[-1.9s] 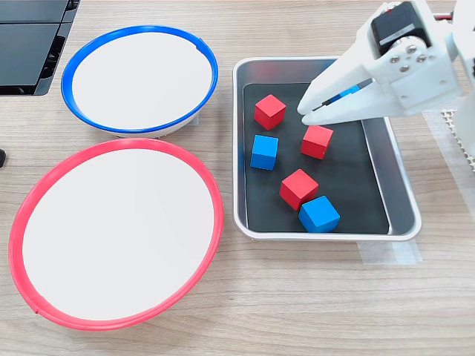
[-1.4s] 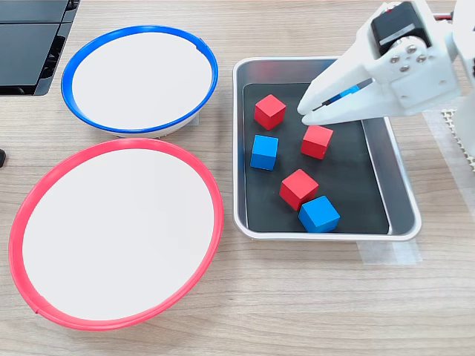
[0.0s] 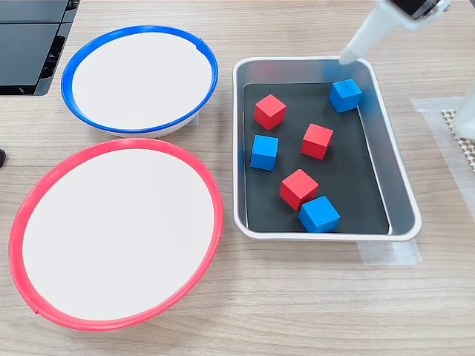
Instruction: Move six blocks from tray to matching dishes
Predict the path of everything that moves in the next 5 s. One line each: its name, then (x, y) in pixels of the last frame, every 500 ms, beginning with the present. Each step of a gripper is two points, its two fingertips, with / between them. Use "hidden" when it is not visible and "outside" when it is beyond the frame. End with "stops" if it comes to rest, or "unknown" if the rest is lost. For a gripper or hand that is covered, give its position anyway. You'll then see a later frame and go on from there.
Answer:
blue cube: (345, 96) (333, 89) (321, 82) (270, 61) (144, 66) (126, 92) (134, 91) (134, 91) hidden (134, 91) (134, 91)
red cube: (270, 112) (270, 112) (270, 112) (270, 112) (270, 112) (270, 112) (250, 106) (216, 97) (112, 225) (125, 242) (125, 242)
gripper: (350, 49)/(342, 60) (340, 68)/(337, 87) (340, 88)/(339, 105) (285, 59)/(284, 59) (152, 72)/(128, 69) (285, 69)/(281, 70) (286, 107)/(264, 118) (261, 93)/(259, 94) (160, 188)/(117, 196) (319, 108)/(319, 108) (331, 123)/(297, 118)

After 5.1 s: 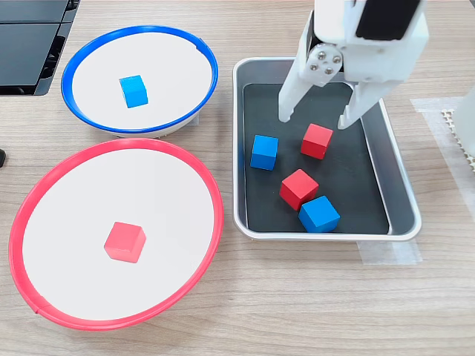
red cube: (125, 242) (125, 242) (125, 242) (125, 242) (125, 242) (125, 242) (125, 242) (116, 238) (115, 237) (114, 236) (112, 233)
red cube: (317, 142) (324, 154) (325, 159) (327, 156) (328, 155) (270, 168) (171, 191) (134, 266) (134, 263) (130, 264) (122, 265)
red cube: (299, 189) (299, 189) (299, 189) (299, 189) (299, 189) (299, 189) (299, 189) (299, 189) (300, 189) (279, 194) (223, 207)
gripper: (336, 131)/(303, 127) (332, 141)/(328, 140) (307, 107)/(297, 108) (352, 137)/(330, 152) (352, 141)/(335, 158) (343, 138)/(342, 139) (181, 189)/(177, 191) (267, 145)/(262, 148) (318, 145)/(296, 163) (324, 176)/(309, 193) (260, 141)/(259, 142)

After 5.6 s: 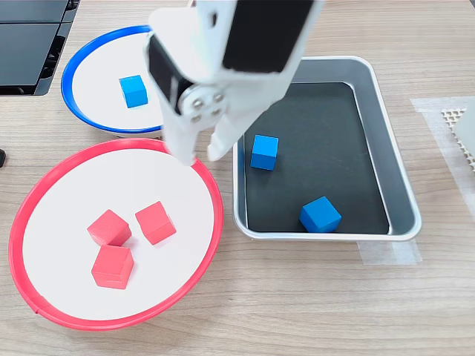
blue cube: (134, 91) (134, 91) (134, 91) (134, 91) (134, 91) (133, 89) (133, 88) (133, 88) (133, 88) (127, 90) (121, 92)
blue cube: (264, 152) (264, 152) (264, 152) (267, 147) (212, 74) (142, 97) (137, 108) stops
blue cube: (320, 216) (320, 216) (320, 216) (320, 216) (320, 216) (320, 216) (320, 216) (320, 216) (308, 170) (227, 110) (153, 82)
gripper: (207, 163)/(196, 166) (300, 104)/(294, 106) (276, 114)/(261, 131) (265, 138)/(259, 153) (238, 73)/(237, 74) (173, 81)/(145, 82) (325, 145)/(319, 147) (334, 187)/(303, 198) (341, 200)/(337, 202) (199, 45)/(198, 45) (155, 30)/(146, 24)

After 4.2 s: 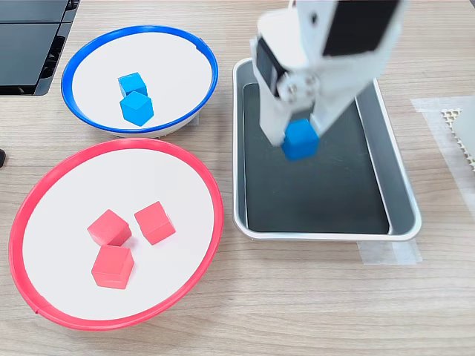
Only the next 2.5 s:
blue cube: (133, 88) (123, 91) stops
blue cube: (300, 139) (179, 90) (151, 85) stops
gripper: (298, 130)/(296, 130) (183, 48)/(162, 41) (175, 34)/(174, 33) (273, 95)/(273, 95) (291, 114)/(291, 114) (291, 115)/(291, 115)

